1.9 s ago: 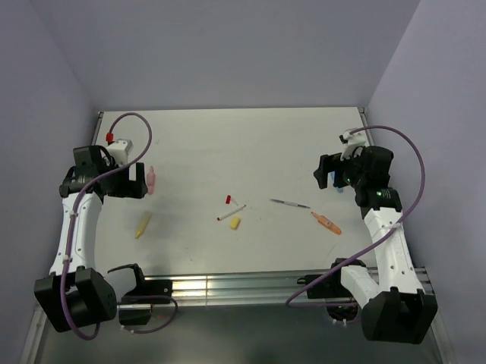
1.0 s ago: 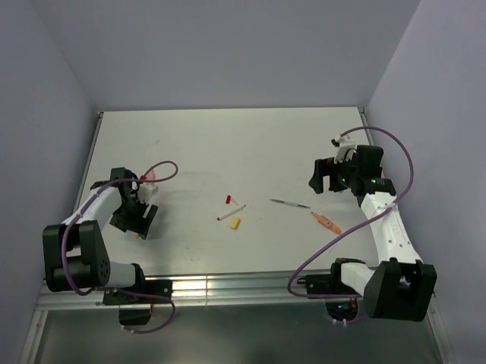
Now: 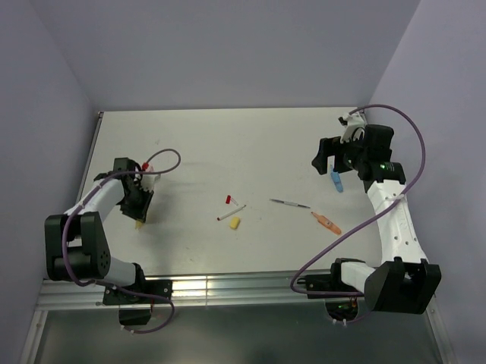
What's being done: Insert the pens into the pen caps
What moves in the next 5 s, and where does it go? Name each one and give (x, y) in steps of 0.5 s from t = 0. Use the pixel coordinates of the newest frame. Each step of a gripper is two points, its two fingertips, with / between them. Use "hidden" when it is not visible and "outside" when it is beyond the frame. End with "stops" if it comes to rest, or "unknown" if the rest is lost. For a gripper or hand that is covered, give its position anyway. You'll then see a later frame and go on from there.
yellow highlighter: (141, 217) hidden (218, 191) (223, 191) (226, 184) (233, 181) (280, 163) (305, 155) (311, 152) (314, 149) (318, 144)
robot's left gripper: (139, 219)/(144, 220) (176, 167)/(178, 172) (216, 185)/(214, 188) (222, 186)/(220, 189) (225, 182)/(224, 185) (228, 175)/(221, 189) (209, 145)/(222, 176) (223, 218)/(234, 230) (227, 222)/(239, 230) (228, 223)/(239, 229) (231, 222)/(237, 225)
robot's right gripper: (312, 162)/(335, 157) (296, 161)/(314, 156) (258, 181)/(272, 174) (234, 199)/(246, 189) (228, 204)/(234, 198) (229, 204)/(231, 202) (277, 179)/(279, 177) (300, 172)/(303, 171) (302, 170)/(305, 169) (305, 167)/(307, 167) (309, 162)/(312, 161)

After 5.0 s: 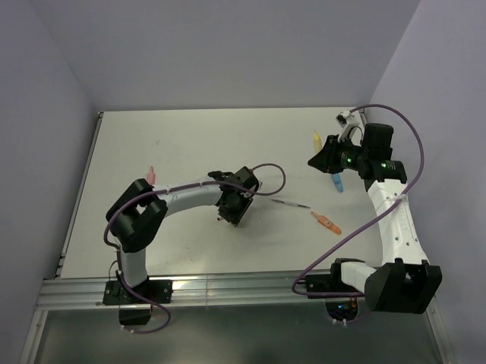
yellow highlighter: (318, 144) (315, 143) (268, 186) (254, 196) (247, 201) (250, 202) (247, 202) (245, 203) (244, 205) (242, 204) (237, 202)
yellow pen cap: hidden hidden (218, 176) (225, 193) (231, 195) (232, 196) (232, 195) (232, 196) (233, 199) (232, 198) (227, 196)
robot's left gripper: (231, 222)/(237, 225) (229, 160)/(233, 167) (212, 172)/(213, 179) (221, 188)/(220, 195) (229, 189)/(228, 195) (229, 190)/(228, 196) (229, 190)/(228, 196) (230, 190)/(229, 196) (231, 194)/(229, 200) (229, 193)/(228, 198) (229, 191)/(227, 197)
robot's right gripper: (309, 162)/(312, 161) (306, 160)/(308, 159) (270, 205)/(272, 202) (261, 215)/(262, 212) (256, 218)/(257, 215) (261, 220)/(262, 217) (259, 222)/(261, 219) (255, 218)/(256, 216) (254, 223)/(255, 220) (249, 220)/(251, 218) (247, 220)/(248, 217)

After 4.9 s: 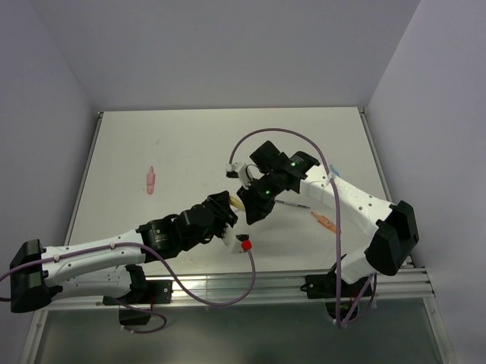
yellow highlighter: (240, 206) (228, 193) (244, 166) (255, 157) (248, 162) (241, 165) (240, 168) (240, 173) (239, 175) (243, 157) (250, 133)
yellow pen cap: (231, 199) (217, 187) (234, 157) (246, 145) (238, 151) (230, 154) (229, 158) (230, 164) (229, 166) (236, 147) (245, 120)
robot's left gripper: (228, 194)/(227, 199) (236, 188)/(233, 198) (232, 186)/(229, 200) (214, 139)/(220, 151) (219, 133)/(224, 138) (226, 145)/(230, 150) (229, 152)/(230, 153) (231, 161)/(231, 161) (231, 163)/(231, 163) (220, 152)/(223, 155) (190, 117)/(206, 117)
robot's right gripper: (247, 223)/(249, 220) (237, 212)/(238, 209) (246, 186)/(248, 184) (256, 174)/(257, 172) (247, 183)/(248, 181) (240, 187)/(241, 185) (239, 188)/(240, 186) (240, 194)/(241, 192) (239, 195)/(240, 193) (236, 188)/(238, 186) (247, 150)/(249, 148)

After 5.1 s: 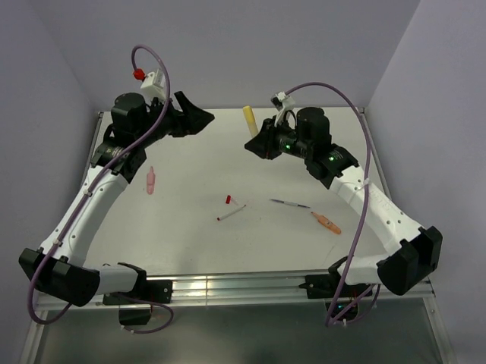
yellow highlighter: (252, 127) (245, 128) (241, 130) (230, 132) (155, 134) (117, 144) (119, 148) (120, 149) (120, 149) (120, 149) hidden
yellow pen cap: (248, 112) (241, 114) (237, 115) (226, 116) hidden hidden hidden hidden (121, 141) hidden hidden
robot's left gripper: (197, 117)/(213, 116) (229, 126)/(244, 125) (236, 131)/(247, 130) (238, 133)/(241, 132) (153, 127)/(157, 127) (115, 140)/(119, 141) (120, 150)/(124, 150) (116, 151)/(125, 151) (98, 117)/(123, 121) (118, 137)/(139, 140) (140, 179)/(157, 179)
robot's right gripper: (245, 145)/(248, 144) (237, 146)/(240, 145) (232, 148)/(235, 147) (232, 150)/(235, 149) (241, 159)/(260, 149) (262, 173)/(281, 163) (262, 176)/(281, 166) (262, 177)/(281, 167) (271, 173)/(292, 163) (293, 170)/(318, 158) (286, 181)/(308, 168)

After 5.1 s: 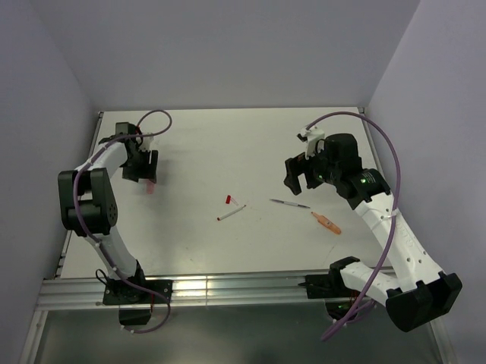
pink highlighter: (150, 180) (150, 180) (150, 180) (154, 177) (166, 165) hidden hidden hidden hidden hidden hidden
robot's left gripper: (139, 181)/(156, 181) (142, 189)/(156, 190) (144, 182)/(156, 183) (152, 179)/(157, 179) (174, 168)/(179, 167) (200, 204)/(204, 203) (206, 211)/(210, 210) (208, 216)/(213, 214) (211, 218)/(215, 217) (212, 219)/(216, 218) (206, 218)/(222, 215)
robot's right gripper: (285, 181)/(307, 168) (284, 182)/(305, 169) (283, 183)/(304, 170) (280, 185)/(299, 170) (248, 202)/(254, 173) (215, 225)/(206, 204) (210, 239)/(200, 225) (211, 235)/(201, 222) (208, 228)/(201, 218) (206, 227)/(201, 219) (204, 224)/(202, 221)

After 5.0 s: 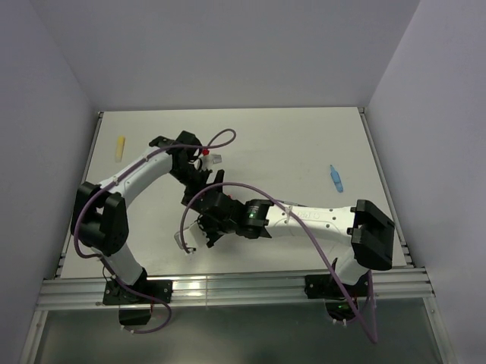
robot's left gripper: (205, 213)/(224, 211) (166, 125)/(179, 125) (210, 154)/(215, 156) (224, 159)/(227, 162) (228, 176)/(227, 182) (232, 174)/(232, 184) (238, 183)/(234, 190) (216, 165)/(220, 186) (226, 163)/(231, 180) (229, 167)/(233, 183) (231, 181)/(232, 185)
robot's right gripper: (204, 223)/(203, 220) (223, 163)/(224, 159) (232, 150)/(232, 147) (232, 148)/(232, 145) (234, 145)/(234, 143) (233, 147)/(233, 144) (231, 145)/(231, 142) (231, 150)/(231, 147) (230, 155)/(229, 153) stops

